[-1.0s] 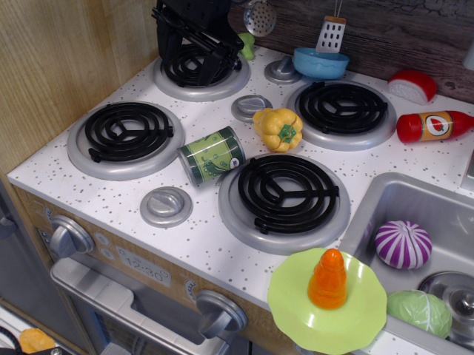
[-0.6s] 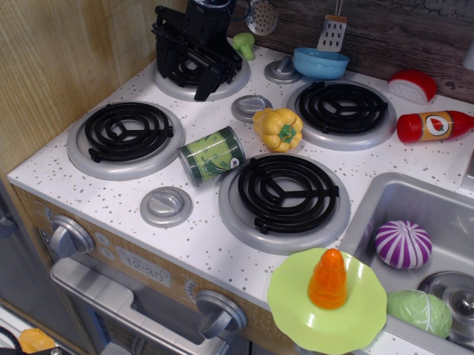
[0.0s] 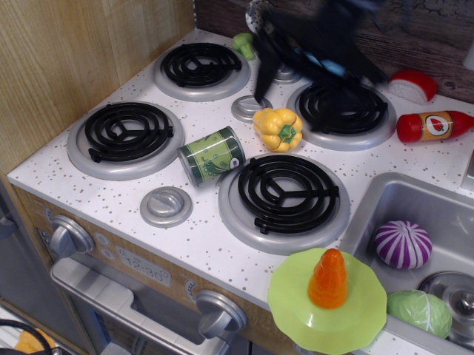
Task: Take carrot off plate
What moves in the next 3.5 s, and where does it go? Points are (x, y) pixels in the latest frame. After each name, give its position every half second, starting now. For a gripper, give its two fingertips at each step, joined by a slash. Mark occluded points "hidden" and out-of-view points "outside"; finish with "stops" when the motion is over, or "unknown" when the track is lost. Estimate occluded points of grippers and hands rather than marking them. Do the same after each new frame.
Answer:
orange toy carrot: (328, 281) (328, 281) (328, 281) (328, 281) (329, 281) (291, 255) (232, 218) (205, 218)
black robot gripper: (258, 100)/(318, 128) (316, 207)/(378, 231) (301, 238)/(362, 261) (300, 257)/(355, 277) (308, 268)/(353, 284) (276, 246)/(314, 261) (218, 208)/(252, 226) (189, 209)/(222, 227)

